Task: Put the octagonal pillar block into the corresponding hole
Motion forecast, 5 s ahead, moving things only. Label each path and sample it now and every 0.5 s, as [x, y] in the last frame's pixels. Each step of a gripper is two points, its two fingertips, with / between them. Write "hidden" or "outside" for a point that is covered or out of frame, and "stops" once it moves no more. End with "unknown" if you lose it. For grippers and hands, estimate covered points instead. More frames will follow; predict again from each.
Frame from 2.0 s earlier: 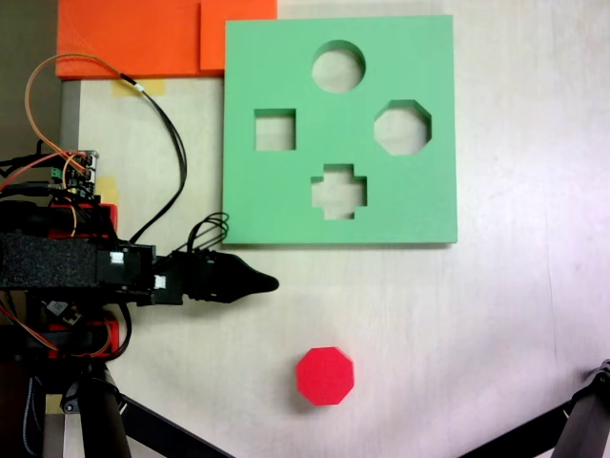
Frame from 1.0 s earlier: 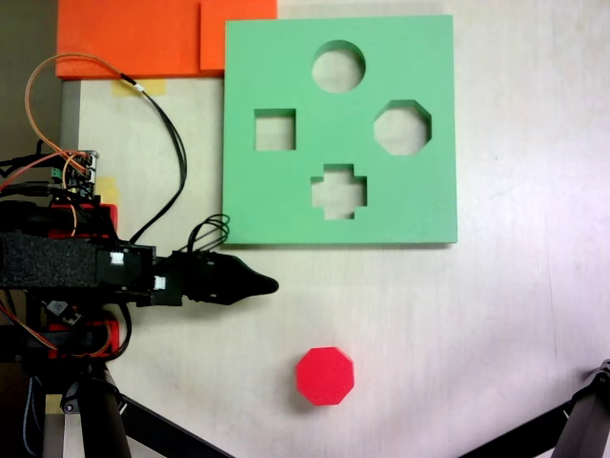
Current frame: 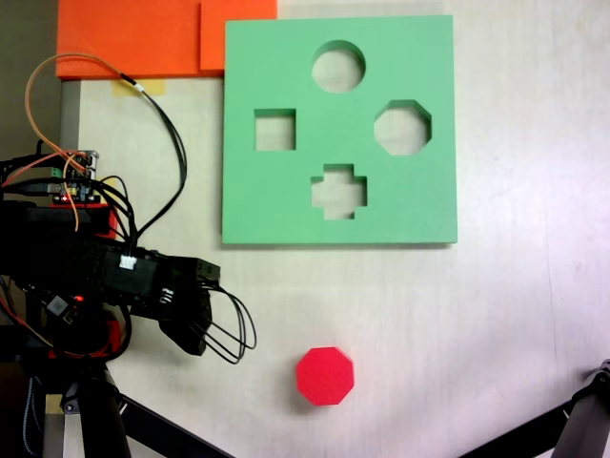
red octagonal block: [325, 376] [325, 376] [325, 376] [325, 376] [325, 376] [325, 376] [326, 373] [323, 374] [311, 367] [330, 280] [350, 158]
gripper: [226, 333]/[180, 283] [274, 339]/[196, 268] [335, 351]/[253, 277] [358, 386]/[286, 308] [349, 403]/[285, 325] [338, 402]/[285, 334] [324, 390]/[281, 336] [318, 392]/[277, 337] [307, 385]/[268, 331] [330, 306]/[276, 262] [362, 182]/[299, 154]

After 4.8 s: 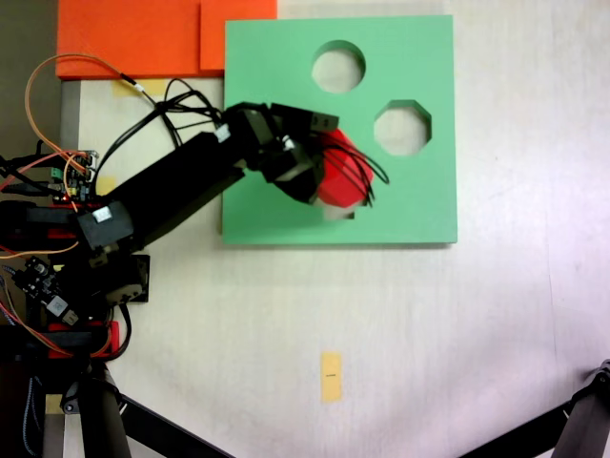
red octagonal block: [340, 168] [364, 142] [377, 136] [390, 130] [403, 124] stops
gripper: [353, 206]/[290, 175] [385, 167]/[322, 140] [410, 157]/[351, 129] [427, 151]/[372, 119] [431, 148]/[377, 117] [443, 148]/[381, 114] [448, 151]/[353, 109] [335, 161]/[248, 152] [281, 240]/[220, 238] [272, 289]/[215, 274] [271, 290]/[228, 281]

